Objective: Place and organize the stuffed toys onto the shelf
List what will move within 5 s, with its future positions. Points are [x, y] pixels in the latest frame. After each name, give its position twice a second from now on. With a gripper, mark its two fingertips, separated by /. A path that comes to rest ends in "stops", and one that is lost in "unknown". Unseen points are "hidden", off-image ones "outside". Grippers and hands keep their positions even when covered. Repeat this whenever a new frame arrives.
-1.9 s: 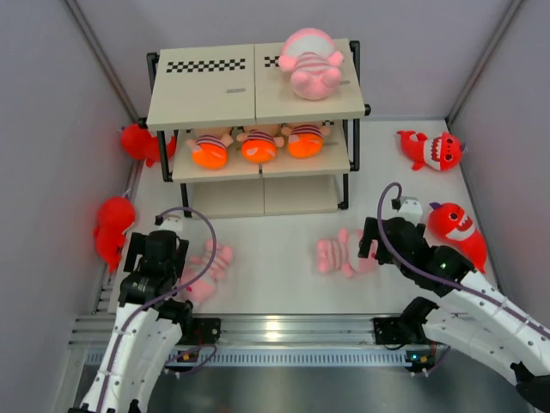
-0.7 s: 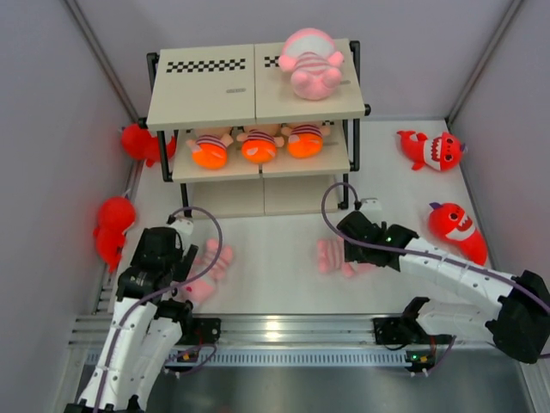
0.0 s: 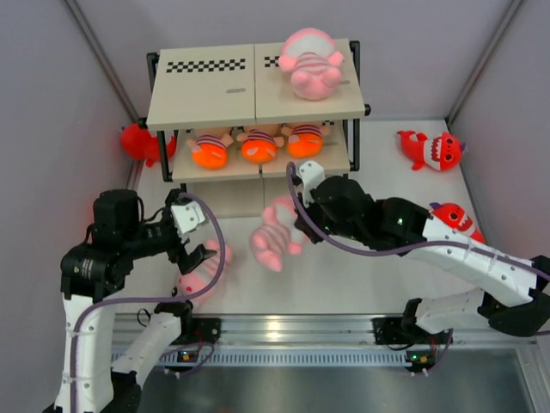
pink striped plush toy: [280, 231] [243, 219] [212, 151] [203, 78] [201, 59] stops
pink striped plush toy: [203, 274] [203, 274] [203, 274] [203, 274] [203, 274] [203, 274] [203, 275] [202, 275] [202, 276] [209, 273] [220, 261]
robot's left gripper: [201, 215]/[216, 250] [211, 205]/[220, 239] [200, 173]/[200, 173] [171, 63]/[171, 63] [192, 74]/[192, 74] [148, 68]/[190, 85] [131, 194]/[169, 214] [134, 244]/[166, 263] [140, 250]/[170, 270] [142, 250]/[172, 270] [176, 245]/[197, 270]
robot's right gripper: [297, 224]/[297, 223] [250, 208]/[251, 207] [254, 204]/[274, 180] [289, 198]/[311, 175] [282, 217]/[303, 195] [266, 227]/[287, 205] [225, 268]/[243, 246] [221, 267]/[231, 256] [218, 252]/[232, 241] [222, 255]/[223, 254] [243, 243]/[244, 243]

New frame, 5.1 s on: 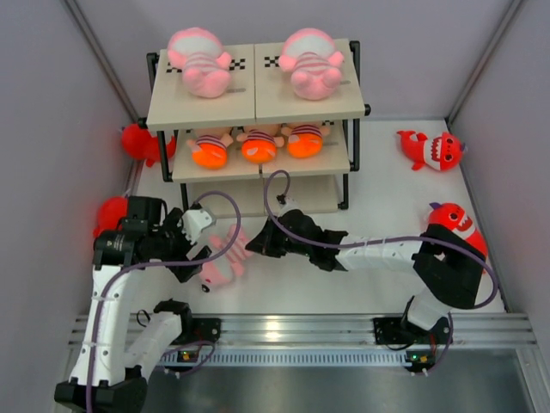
pink striped plush toy: [223, 258] [221, 245] [218, 245] [223, 255] [227, 261] [229, 264] [235, 161] [259, 18] [251, 53] [255, 59] [259, 63]
robot's left gripper: [182, 244]/[201, 269] [195, 247]/[211, 272] [203, 253]/[203, 254] [206, 259]/[206, 259] [210, 261]/[210, 261] [205, 250]/[207, 264] [145, 206]/[177, 235] [138, 207]/[173, 233] [142, 210]/[176, 236] stops
robot's right gripper: [247, 246]/[248, 247] [242, 238]/[243, 238] [237, 242]/[238, 243] [248, 241]/[267, 220] [251, 262]/[251, 232] [243, 266]/[243, 265] [268, 157]/[269, 155] [257, 46]/[259, 44] [252, 71]/[253, 69] [263, 74]/[266, 70] [258, 89]/[280, 58]

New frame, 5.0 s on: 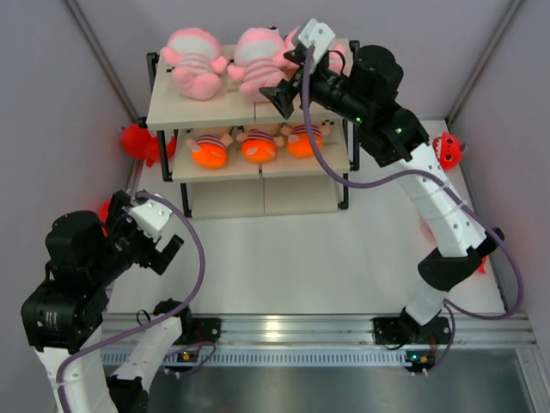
red shark plush: [458, 233] [458, 233] [457, 233] [451, 233] [442, 232] [395, 226] [334, 241] [303, 242] [300, 246] [303, 258] [302, 268]
robot's left gripper: [145, 211]/[178, 238] [153, 225]/[182, 250] [160, 234]/[187, 258] [165, 236]/[191, 260] [170, 237]/[195, 262] [205, 231]/[221, 255] [258, 232]/[263, 263] [275, 231]/[280, 262] [272, 243]/[272, 243] [274, 258]/[274, 258] [271, 258]/[271, 258]
robot's right gripper: [259, 89]/[282, 56] [317, 117]/[353, 94] [422, 173]/[457, 186] [459, 209]/[472, 221] [447, 217]/[447, 217] [396, 210]/[397, 211] [330, 227]/[331, 227] [297, 225]/[297, 225] [280, 231]/[297, 230] [318, 270]/[333, 239] [316, 288]/[325, 262]

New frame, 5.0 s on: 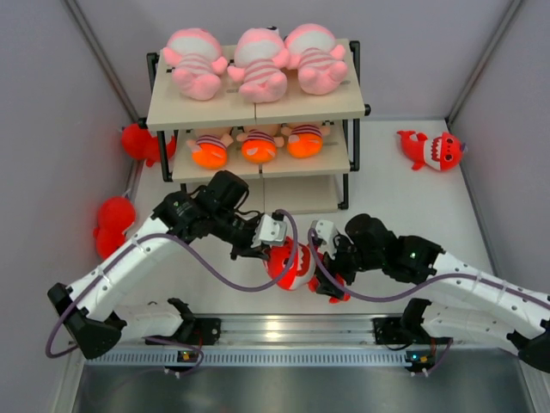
pink striped plush toy: [315, 59] [315, 59] [315, 59] [315, 56] [313, 53] [313, 52] [313, 52] [313, 51] stops
red shark plush: [302, 268] [313, 243] [313, 215] [311, 199] [311, 191] [311, 189] [307, 193] [309, 188] [313, 178] [305, 175] [308, 174]
robot's left gripper: [271, 258]/[271, 258] [254, 228]/[254, 257] [203, 210]/[216, 240] [192, 211]/[208, 239] [192, 212]/[208, 239] [193, 215]/[208, 242] [193, 217]/[208, 245] [193, 218]/[208, 246] stops
robot's right gripper: [316, 288]/[325, 262] [324, 258]/[326, 256] [327, 236]/[330, 236] [310, 211]/[313, 211] [304, 203]/[323, 207] [302, 215]/[323, 220] [305, 221]/[309, 222] [311, 216]/[311, 217] [309, 196]/[310, 196] [299, 199]/[299, 199] [299, 192]/[301, 192]

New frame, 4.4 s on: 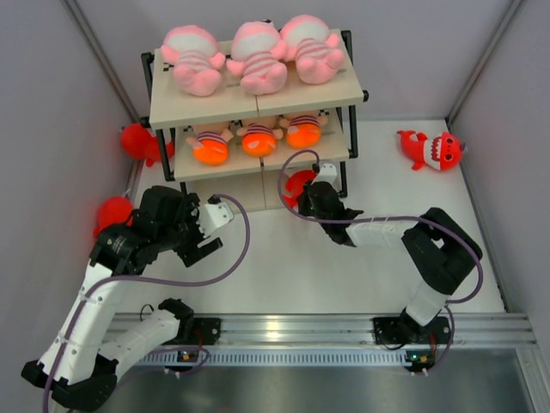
red shark plush: [432, 151] [432, 151] [432, 151] [432, 151] [432, 151] [431, 150] [424, 153] [398, 184] [314, 239] [240, 246] [238, 244]
robot's left gripper: [192, 221]/[207, 249] [192, 221]/[206, 249] [191, 221]/[206, 249] [190, 223]/[205, 251] [190, 226]/[205, 254] [189, 226]/[204, 250] [185, 223]/[202, 246] [195, 223]/[210, 252] [212, 220]/[224, 251] [220, 225]/[230, 255] [216, 222]/[226, 243]
robot's right gripper: [299, 197]/[300, 197] [299, 193]/[301, 193] [298, 193]/[318, 192] [324, 195]/[349, 194] [435, 159]/[455, 177] [445, 144]/[461, 159] [443, 156]/[443, 156] [423, 170]/[425, 170] [314, 217]/[315, 216] [232, 222]/[232, 221] [225, 228]/[225, 227]

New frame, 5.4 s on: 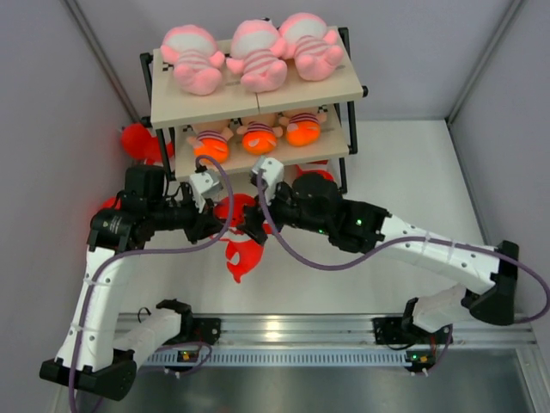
red shark plush: [242, 232] [245, 214] [244, 214] [260, 232] [269, 200] [273, 185] [270, 184] [270, 184] [271, 181] stops
robot's left gripper: [226, 224]/[227, 226] [228, 208]/[229, 211] [221, 205]/[229, 216] [171, 196]/[198, 215] [159, 199]/[187, 218] [156, 201]/[184, 220] [157, 203]/[185, 222] [158, 204]/[185, 224] [159, 208]/[185, 228] stops
robot's right gripper: [237, 226]/[254, 200] [260, 244]/[275, 235] [256, 235]/[256, 234] [270, 250]/[271, 250] [272, 217]/[273, 218] [277, 203]/[278, 203] [274, 192]/[286, 196] [274, 195]/[289, 196] [262, 230]/[271, 215] [271, 230]/[276, 215] [280, 217]/[280, 217]

